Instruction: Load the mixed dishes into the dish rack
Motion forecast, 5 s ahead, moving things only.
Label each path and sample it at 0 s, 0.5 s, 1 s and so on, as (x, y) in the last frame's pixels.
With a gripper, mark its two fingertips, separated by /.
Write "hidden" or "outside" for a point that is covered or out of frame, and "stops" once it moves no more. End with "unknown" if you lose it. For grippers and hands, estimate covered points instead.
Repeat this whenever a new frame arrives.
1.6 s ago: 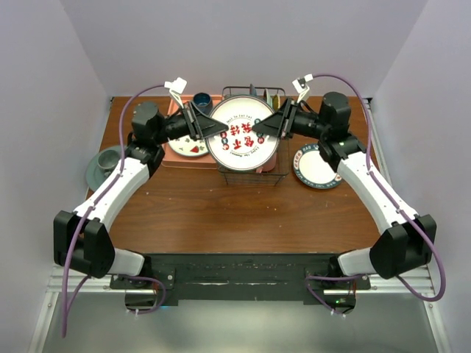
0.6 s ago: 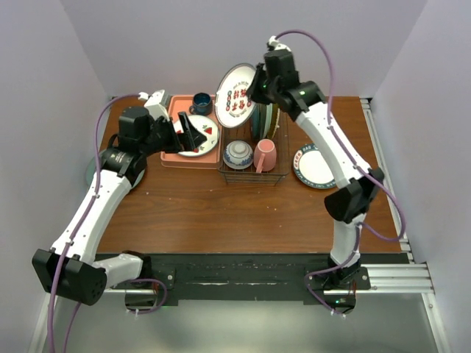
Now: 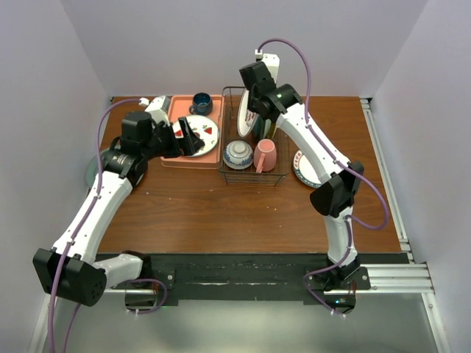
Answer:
white plate with red characters: (247, 110) (242, 108) (237, 103) (241, 112) (242, 109) (243, 109) (244, 113) (248, 114) (251, 115) (249, 116) (247, 116)
black wire dish rack: (254, 135) (254, 135) (254, 135) (254, 135) (254, 135) (254, 135) (255, 135) (258, 135) (262, 136) stops
pink mug: (265, 155) (265, 155) (265, 155) (265, 155) (265, 155) (265, 155) (265, 155) (268, 155) (273, 155) stops
robot's left gripper: (181, 145)/(203, 143) (183, 150)/(204, 148) (189, 158)/(209, 155) (185, 159)/(206, 157) (180, 161)/(202, 159) (181, 162)/(202, 160) (181, 163)/(203, 162) (181, 168)/(203, 166) stops
robot's right gripper: (260, 103)/(262, 103) (260, 96)/(263, 96) (249, 92)/(251, 92) (244, 111)/(245, 110) (246, 105)/(247, 104) (247, 107)/(248, 107) (247, 109)/(249, 109) (251, 109)/(261, 107) (248, 105)/(263, 102) (249, 87)/(268, 86) (274, 85)/(296, 89)

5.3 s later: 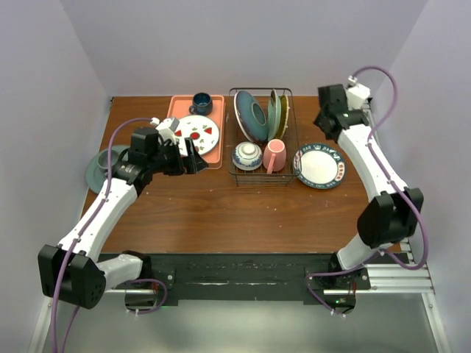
white plate with green lettered rim: (319, 166) (319, 166) (318, 166) (317, 163) (317, 160) (328, 149) (323, 130) (284, 122) (254, 126) (241, 132) (240, 137)
robot's left gripper: (187, 166)/(207, 164) (187, 160)/(208, 159) (189, 160)/(209, 159) (192, 160)/(211, 158) (196, 158)/(214, 156) (199, 156)/(216, 154) (203, 154)/(219, 153) (211, 131)/(225, 133) (211, 112)/(226, 115) (217, 118)/(224, 119) (225, 120)/(225, 120)
robot's right gripper: (327, 123)/(346, 134) (336, 170)/(348, 185) (325, 181)/(334, 194) (325, 177)/(328, 184) (329, 178)/(329, 178) (344, 166)/(344, 166) (342, 147)/(342, 148) (311, 127)/(311, 127) (280, 134)/(280, 134) (268, 137)/(268, 137) (261, 138)/(264, 139)

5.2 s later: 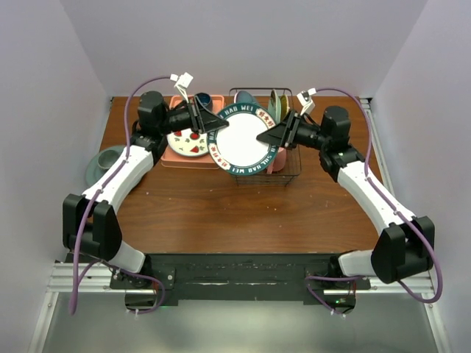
white plate with red characters: (247, 117) (247, 117) (247, 117) (247, 117) (247, 117) (248, 117) (252, 115) (257, 114) stops
white plate with green lettered rim: (243, 139) (231, 126) (219, 112) (223, 107) (232, 107) (231, 106) (238, 103) (244, 100) (245, 104) (247, 109) (247, 113)
dark teal plate: (252, 116) (252, 116) (252, 116) (252, 116) (252, 116) (253, 116) (258, 114) (263, 113) stops
robot's left gripper: (228, 122)/(228, 122) (211, 113)/(225, 114) (187, 138)/(208, 136) (185, 153)/(207, 151) (186, 157)/(207, 154) (187, 158)/(208, 156) (187, 159)/(208, 157) stops
robot's right gripper: (257, 138)/(260, 139) (262, 117)/(263, 117) (240, 96)/(241, 96) (232, 109)/(233, 109) (234, 105)/(236, 105) (236, 101)/(238, 100) (241, 99)/(242, 99) (252, 99)/(253, 98) (251, 102)/(252, 102) (252, 106)/(253, 106) (249, 112)/(252, 111)

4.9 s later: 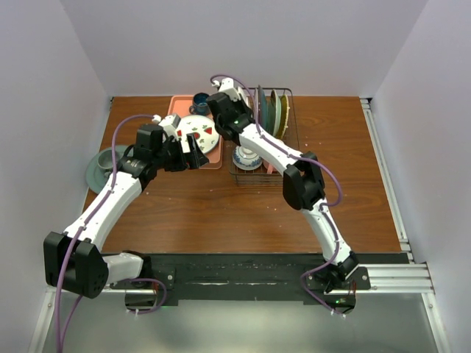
dark teal plate: (263, 113) (263, 113) (261, 114) (255, 116) (253, 116) (254, 116) (255, 115) hidden hidden hidden hidden
robot's left gripper: (187, 162)/(208, 160) (186, 163)/(207, 160) (186, 163)/(207, 160) (186, 162)/(207, 161) (183, 158)/(205, 157) (173, 152)/(196, 152) (172, 155)/(196, 155) stops
robot's right gripper: (250, 110)/(251, 109) (246, 112)/(258, 110) (244, 96)/(268, 94) (252, 85)/(281, 86) (248, 94)/(271, 93) (219, 132)/(227, 129) (233, 120)/(239, 119) (251, 110)/(259, 111) (257, 112)/(266, 113) (261, 113)/(272, 115) (266, 114)/(279, 117)

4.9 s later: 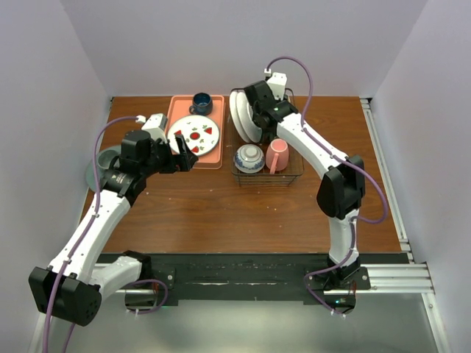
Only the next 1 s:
robot's right gripper: (266, 114)/(278, 117) (270, 116)/(283, 118) (265, 104)/(288, 110)

